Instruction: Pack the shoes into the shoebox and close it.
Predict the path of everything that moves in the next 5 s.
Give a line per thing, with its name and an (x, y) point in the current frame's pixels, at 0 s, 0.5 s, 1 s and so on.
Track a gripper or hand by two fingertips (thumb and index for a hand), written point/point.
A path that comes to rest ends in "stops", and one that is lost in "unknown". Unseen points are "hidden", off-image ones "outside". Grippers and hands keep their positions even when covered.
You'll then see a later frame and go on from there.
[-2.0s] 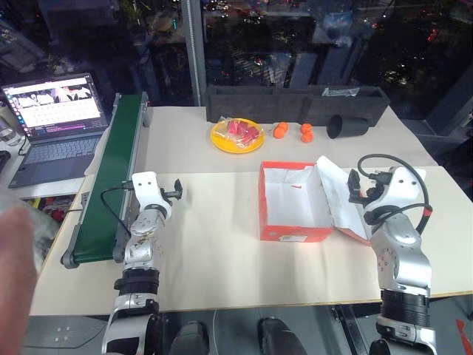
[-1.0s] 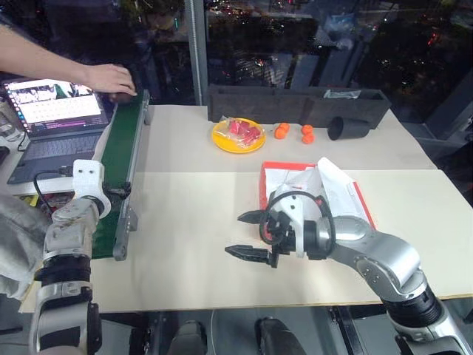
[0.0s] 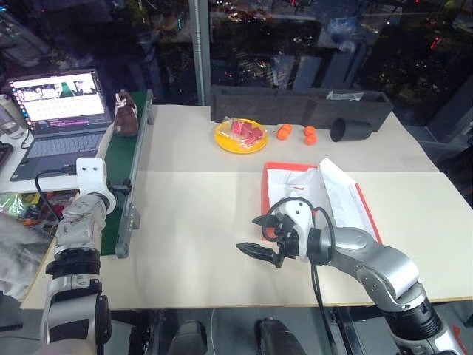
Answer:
brown shoe with white laces: (126, 115) (121, 135) (115, 153) (115, 163) (120, 166) (161, 133) (243, 139) (245, 141) (260, 143) (314, 150) (312, 174)
left gripper: (89, 174)/(129, 179) (88, 168)/(128, 173) (89, 164)/(127, 169) (95, 166)/(127, 171) (101, 169)/(123, 172) (142, 136)/(161, 139) (231, 142)/(243, 147) (232, 145)/(243, 149) (234, 153)/(248, 161) (242, 182)/(254, 191) (224, 171)/(237, 180)
right gripper: (236, 246)/(252, 221) (237, 246)/(253, 223) (236, 246)/(253, 223) (236, 246)/(253, 223) (237, 243)/(254, 221) (242, 198)/(260, 187) (244, 145)/(254, 137) (248, 140)/(257, 130) (264, 142)/(272, 133) (319, 145)/(328, 137) (316, 146)/(328, 140)

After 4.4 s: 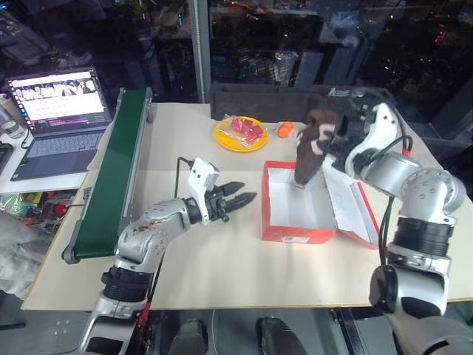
brown shoe with white laces: (314, 146) (312, 169) (310, 193) (307, 212) (310, 213) (313, 214) (314, 214) (314, 214) hidden (314, 215) (311, 213)
brown shoe with white laces: hidden hidden hidden (130, 87) (133, 102) (136, 117) (133, 135) (127, 155) (137, 134) (198, 129) (243, 146)
red shoebox with hinged lid: (311, 203) (314, 205) (316, 207) (316, 209) (320, 210) stops
left gripper: (245, 184)/(257, 194) (227, 173)/(240, 182) (209, 162)/(223, 170) (167, 145)/(185, 149) (143, 156)/(171, 160) (119, 166)/(157, 171) (109, 164)/(148, 168) (108, 163)/(139, 167) (122, 143)/(150, 148) (184, 139)/(207, 145) (230, 156)/(249, 165)
right gripper: (319, 145)/(327, 136) (316, 146)/(328, 139) (313, 147)/(329, 142) (296, 129)/(318, 124) (265, 173)/(285, 159) (235, 217)/(253, 193) (228, 222)/(248, 200) (232, 216)/(252, 196) (239, 193)/(263, 180) (253, 156)/(272, 153) (259, 153)/(269, 146)

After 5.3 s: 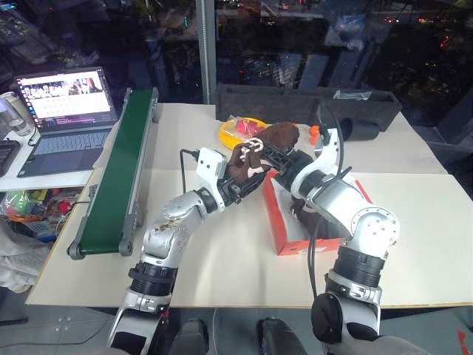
brown shoe with white laces: (310, 213) (312, 213) (315, 214) (321, 215) (324, 214) (322, 215) (318, 210) (319, 208) (314, 206) (309, 205) hidden
brown shoe with white laces: (261, 152) (286, 174) (304, 195) (295, 213) (299, 214) (302, 215) (299, 213) (300, 212) (296, 212) (291, 211) hidden
red shoebox with hinged lid: (320, 210) (320, 210) (321, 211) (321, 212) (326, 212) (328, 212) (322, 209) (320, 208) (317, 206) (314, 205) (307, 200)
left gripper: (248, 163)/(266, 173) (248, 179)/(265, 199) (249, 193)/(266, 220) (254, 195)/(271, 223) (255, 195)/(271, 223) (253, 197)/(268, 225) (258, 198)/(273, 226) (262, 198)/(277, 227) (260, 193)/(276, 221) (259, 189)/(274, 216) (259, 186)/(274, 214)
right gripper: (261, 152)/(268, 143) (285, 170)/(291, 163) (302, 189)/(307, 183) (291, 205)/(296, 195) (306, 195)/(312, 183) (357, 215)/(367, 189) (362, 222)/(370, 206) (370, 231)/(375, 223) (370, 228)/(374, 222) (370, 225)/(373, 220) (355, 217)/(359, 212)

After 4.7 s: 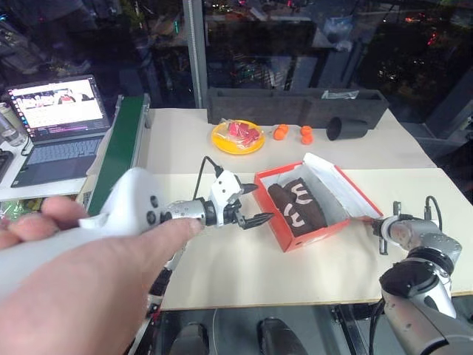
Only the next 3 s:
red shoebox with hinged lid: (310, 204) (305, 198) (300, 192) (297, 188) (302, 188) stops
left gripper: (259, 186)/(274, 214) (259, 186)/(274, 213) (259, 185)/(274, 213) (260, 185)/(275, 213) (227, 165)/(249, 181) (184, 161)/(215, 166) (169, 172)/(202, 174)
right gripper: (366, 223)/(370, 218) (347, 213)/(352, 208) (329, 203)/(334, 197) (310, 195)/(316, 190) (334, 169)/(344, 160) (368, 176)/(379, 167) (377, 194)/(387, 188)
operator's left hand: (202, 225)/(86, 214) outside outside outside outside (13, 196)/(0, 214) (31, 207)/(1, 211)

